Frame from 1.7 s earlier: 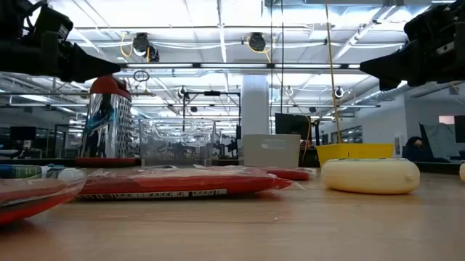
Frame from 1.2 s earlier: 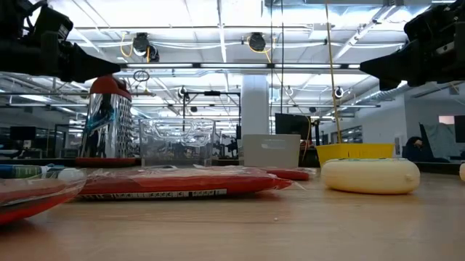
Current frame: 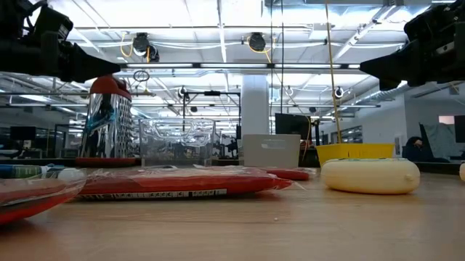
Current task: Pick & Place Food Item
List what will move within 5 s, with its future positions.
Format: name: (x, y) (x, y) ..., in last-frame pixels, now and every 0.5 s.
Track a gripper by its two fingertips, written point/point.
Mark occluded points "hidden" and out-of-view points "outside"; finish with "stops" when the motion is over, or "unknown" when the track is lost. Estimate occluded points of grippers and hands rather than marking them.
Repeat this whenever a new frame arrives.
tan toy donut: (464, 172) (464, 172) (464, 172) (464, 172) (464, 172) (464, 172) (464, 172) (464, 172) (440, 149) (409, 121) (379, 93)
robot's right gripper: (365, 95)/(365, 95) (365, 94)/(365, 94) (368, 40)/(368, 40) (366, 40)/(366, 40) outside outside/(348, 22) outside/(455, 134) outside outside outside (384, 106)/(383, 107)

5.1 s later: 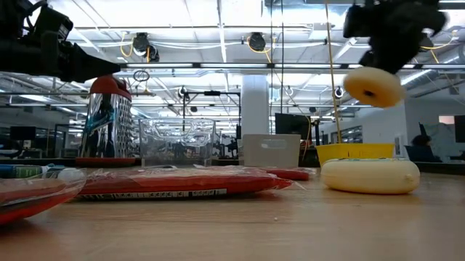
tan toy donut: (373, 87) (362, 110) (351, 134) (344, 148) hidden hidden hidden hidden hidden hidden hidden
robot's right gripper: (367, 101)/(366, 102) (340, 118)/(340, 117) (349, 145)/(349, 144) (350, 158)/(351, 157) (348, 158)/(350, 155) (347, 150)/(351, 146) (335, 124)/(339, 125) (318, 90)/(317, 99) (346, 105)/(335, 115) (353, 169)/(338, 168) (366, 192)/(348, 189)

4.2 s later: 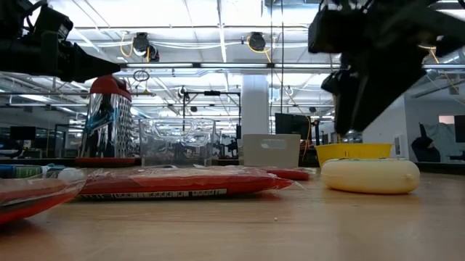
cream toy donut: (371, 176) (370, 176) (370, 176) (363, 150) (345, 86) (336, 69) (333, 80) (332, 92) (332, 102) (333, 112) (337, 118)
robot's right gripper: (350, 144)/(337, 147) (365, 185)/(347, 183) (365, 192)/(348, 189) (358, 174)/(353, 173) (338, 95)/(336, 97) (331, 80)/(330, 81) (331, 92)/(331, 93) (331, 101)/(331, 102) (337, 112)/(338, 113) (338, 118)/(339, 118) (345, 122)/(346, 122)

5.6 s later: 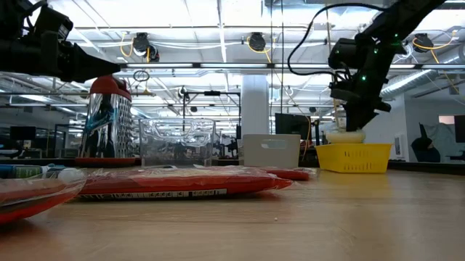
cream toy donut: (345, 136) (347, 146) (344, 146) (340, 145) (339, 146) hidden hidden hidden hidden hidden hidden
robot's right gripper: (353, 140)/(355, 140) (354, 151)/(355, 152) (351, 151)/(353, 151) (346, 149)/(348, 150) (345, 149)/(349, 150) (342, 147)/(351, 149) (324, 107)/(330, 115) outside/(315, 7) outside outside outside/(451, 132)

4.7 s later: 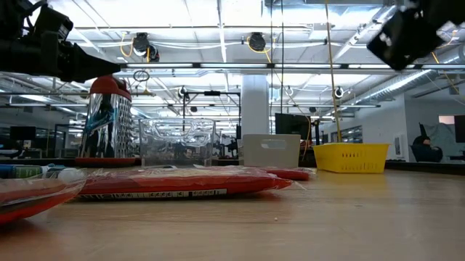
blue frosted toy donut: hidden hidden hidden (456, 151) (461, 163) (464, 177) (464, 181) (464, 181) (457, 153) (449, 118) (440, 83)
robot's right gripper: (425, 45)/(395, 71) outside outside (422, 193)/(409, 186) (428, 150)/(409, 156) outside/(349, 4) outside outside/(430, 137) outside outside/(454, 211) (420, 116)/(410, 121)

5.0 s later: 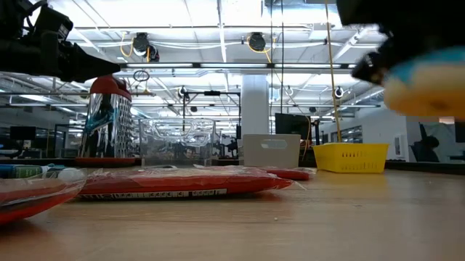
blue frosted toy donut: (440, 83) (384, 83) (332, 86) (337, 112) (344, 126) (351, 136) (351, 142) (346, 140) (341, 138) (342, 141) (343, 144)
robot's right gripper: (420, 116)/(410, 121) (317, 45)/(317, 47) (332, 95)/(333, 95) (345, 123)/(345, 123) (346, 128)/(346, 127) (354, 142)/(354, 142) (352, 148)/(354, 142) (343, 139)/(349, 128) (344, 147)/(349, 137) (347, 149)/(352, 142) (346, 135)/(350, 132)

